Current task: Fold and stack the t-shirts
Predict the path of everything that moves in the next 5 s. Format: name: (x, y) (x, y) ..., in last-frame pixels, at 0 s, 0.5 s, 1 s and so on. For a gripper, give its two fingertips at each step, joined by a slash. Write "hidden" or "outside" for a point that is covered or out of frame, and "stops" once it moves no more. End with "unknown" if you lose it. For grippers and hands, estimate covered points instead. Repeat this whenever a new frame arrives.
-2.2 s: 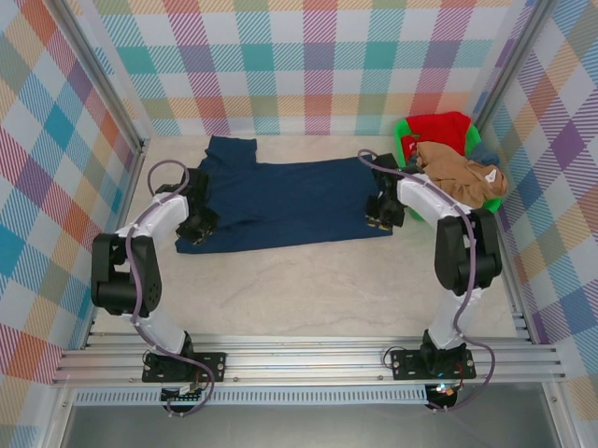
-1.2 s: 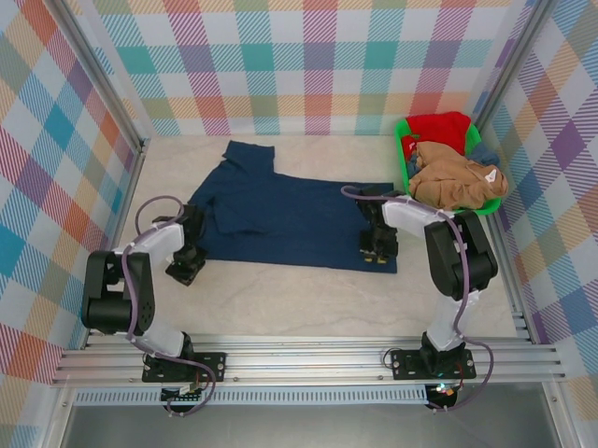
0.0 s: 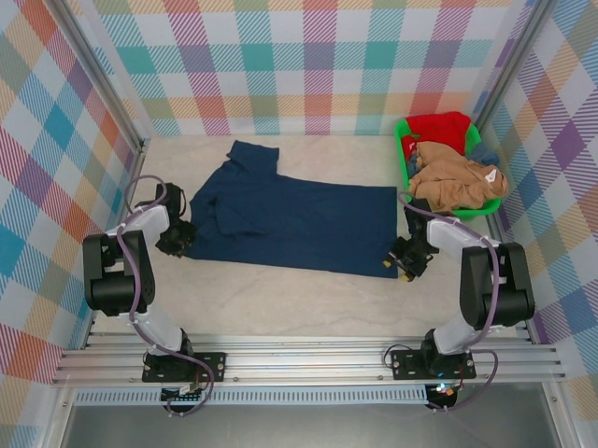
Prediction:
navy blue t-shirt: (286, 220) (284, 221) (278, 231) stops
robot's left gripper: (182, 252)/(187, 246) (181, 252)/(181, 252) (173, 277)/(173, 277) (174, 259)/(184, 246) (212, 262)/(222, 253) (217, 258)/(220, 256) (213, 246)/(220, 242) (212, 257)/(221, 250) (218, 253)/(219, 253) (213, 250)/(214, 249) (223, 236)/(223, 236)
robot's right gripper: (389, 266)/(400, 275) (393, 269)/(394, 270) (395, 275)/(395, 275) (395, 268)/(406, 275) (383, 253)/(395, 259) (380, 253)/(392, 259) stops

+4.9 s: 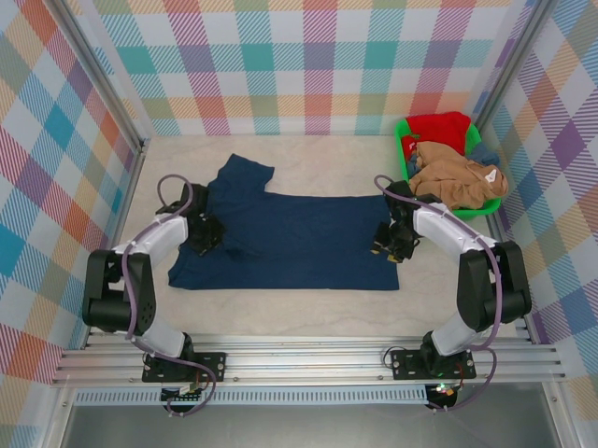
robot's left gripper: (218, 242)/(219, 242) (234, 223)/(234, 223) (239, 223)/(248, 218) (224, 230)/(238, 217) (249, 221)/(260, 211) (209, 221)/(222, 209) (197, 224)/(208, 213) (201, 215)/(207, 210) (204, 213)/(207, 211) (202, 217)/(206, 214) (210, 210)/(210, 210)
robot's right gripper: (376, 252)/(388, 257) (376, 252)/(387, 257) (375, 253)/(386, 259) (374, 252)/(385, 258) (373, 252)/(385, 257) (369, 247)/(380, 252) (357, 240)/(367, 245) stops

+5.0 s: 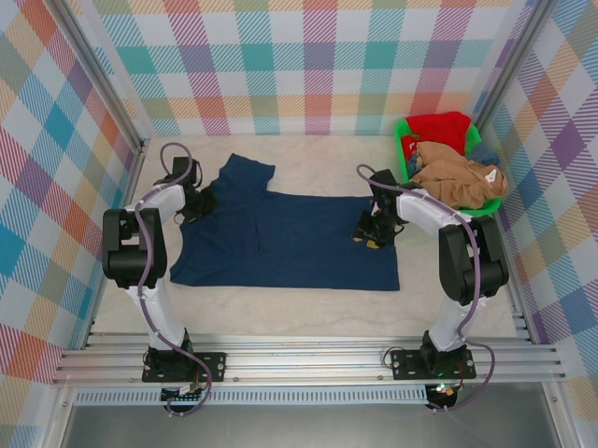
navy blue t-shirt: (279, 234) (279, 234) (279, 234) (279, 234) (277, 236) (274, 248) (273, 249) (273, 249) (268, 249) (259, 248) (259, 248)
robot's left gripper: (210, 210)/(210, 210) (210, 199)/(210, 199) (200, 204)/(214, 197) (211, 239)/(218, 233) (206, 260)/(211, 255) (198, 277)/(203, 271) (197, 204)/(204, 196) (188, 244)/(193, 236) (169, 249)/(174, 241) (185, 203)/(195, 193) (211, 183)/(220, 174)
robot's right gripper: (357, 240)/(367, 244) (357, 240)/(367, 244) (357, 240)/(368, 245) (365, 245)/(375, 250) (369, 265)/(378, 270) (373, 278)/(384, 283) (366, 206)/(377, 210) (358, 222)/(370, 225) (350, 223)/(363, 226) (357, 197)/(369, 200) (360, 203)/(368, 205)

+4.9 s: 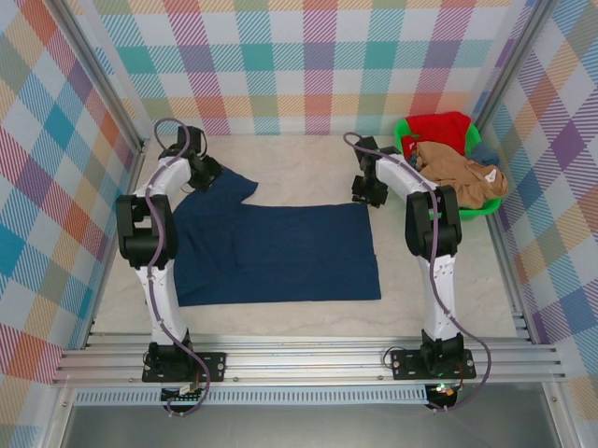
navy blue t-shirt: (259, 248) (259, 247) (259, 247) (259, 248) (259, 249) (260, 251) (262, 258) (263, 265) (263, 267) stops
robot's left gripper: (209, 183)/(218, 173) (211, 168)/(222, 158) (210, 161)/(221, 153) (217, 168)/(220, 166) (216, 167)/(216, 167) (207, 173)/(207, 173) (189, 207)/(189, 206) (175, 241)/(175, 241) (174, 276)/(174, 276) (161, 278)/(162, 278) (161, 282)/(161, 282)
robot's right gripper: (361, 202)/(370, 205) (363, 202)/(364, 202) (360, 202)/(360, 202) (360, 202)/(360, 202) (360, 201)/(360, 201) (364, 203)/(364, 203) (365, 217)/(365, 217) (373, 231)/(373, 231) (375, 241)/(375, 241) (377, 240)/(377, 240) (372, 246)/(377, 246)

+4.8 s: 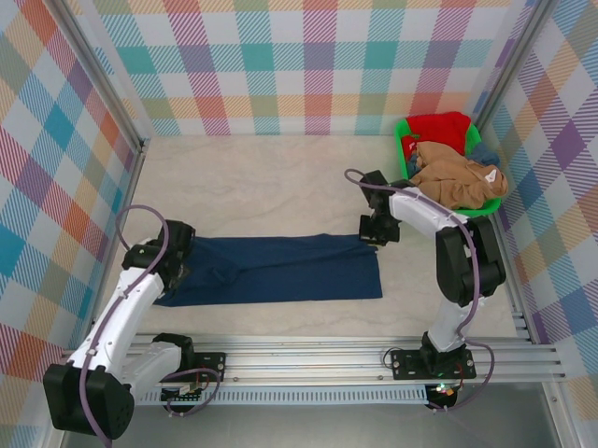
navy blue t-shirt: (263, 270) (263, 270) (263, 270) (263, 270) (263, 270) (263, 270) (263, 270) (263, 267) (262, 261) stops
robot's left gripper: (160, 281)/(160, 281) (159, 282)/(159, 282) (158, 282)/(158, 282) (154, 294)/(166, 282) (165, 256)/(176, 244) (162, 239)/(172, 228) (164, 239)/(168, 236) (157, 231)/(157, 231) (157, 224)/(158, 223) (173, 228)/(181, 220) (218, 276)/(222, 273)
robot's right gripper: (373, 243)/(373, 243) (374, 245)/(383, 247) (371, 246)/(373, 247) (373, 244)/(376, 245) (365, 233)/(374, 236) (365, 230)/(373, 233) (369, 233)/(370, 233) (372, 226)/(372, 226) (372, 217)/(372, 217) (364, 212)/(370, 214) (347, 237)/(351, 238)

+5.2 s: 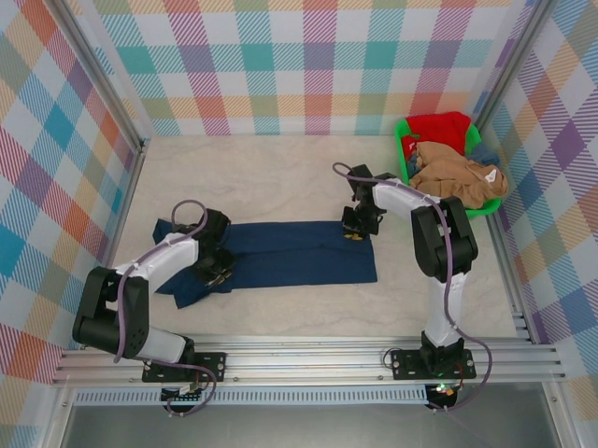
robot's left gripper: (223, 278)/(225, 276) (221, 282)/(231, 273) (177, 307)/(183, 293) (180, 308)/(180, 307) (176, 276)/(176, 276) (175, 279)/(175, 279) (174, 277)/(174, 277) (175, 277)/(175, 277) (168, 239)/(168, 238) (171, 239)/(171, 238) (172, 242)/(172, 242)
robot's right gripper: (348, 236)/(352, 237) (348, 235)/(353, 236) (349, 241)/(354, 242) (348, 240)/(353, 242) (348, 239)/(353, 241) (349, 239)/(354, 241) (365, 248)/(372, 252) (364, 250)/(366, 251) (362, 227)/(362, 227) (367, 248)/(367, 248) (365, 241)/(369, 243)

